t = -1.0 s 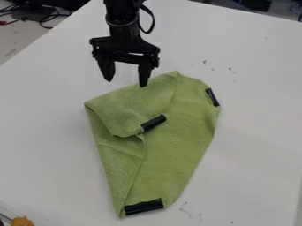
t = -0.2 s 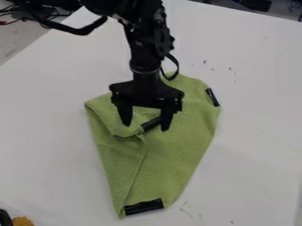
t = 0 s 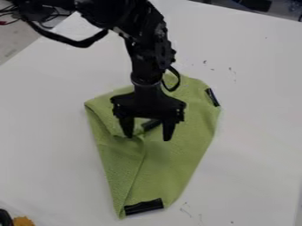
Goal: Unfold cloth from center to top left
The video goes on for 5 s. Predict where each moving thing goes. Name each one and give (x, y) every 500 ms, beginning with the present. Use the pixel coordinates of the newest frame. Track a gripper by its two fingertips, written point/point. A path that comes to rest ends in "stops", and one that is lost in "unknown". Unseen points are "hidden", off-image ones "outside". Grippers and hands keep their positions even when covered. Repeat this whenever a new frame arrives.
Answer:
green cloth with black tape: (152, 137) (152, 137) (152, 137) (152, 137) (152, 137) (153, 137) (154, 137) (154, 137) (152, 133) (149, 128) (146, 125)
black robot gripper: (129, 137)/(167, 141) (128, 134)/(163, 137) (126, 125)/(155, 129) (133, 127)/(147, 129) (126, 128)/(155, 130) (133, 129)/(152, 131) (137, 128)/(146, 130) (139, 104)/(145, 105) (131, 84)/(137, 84) (109, 69)/(115, 70) (104, 68)/(110, 69)

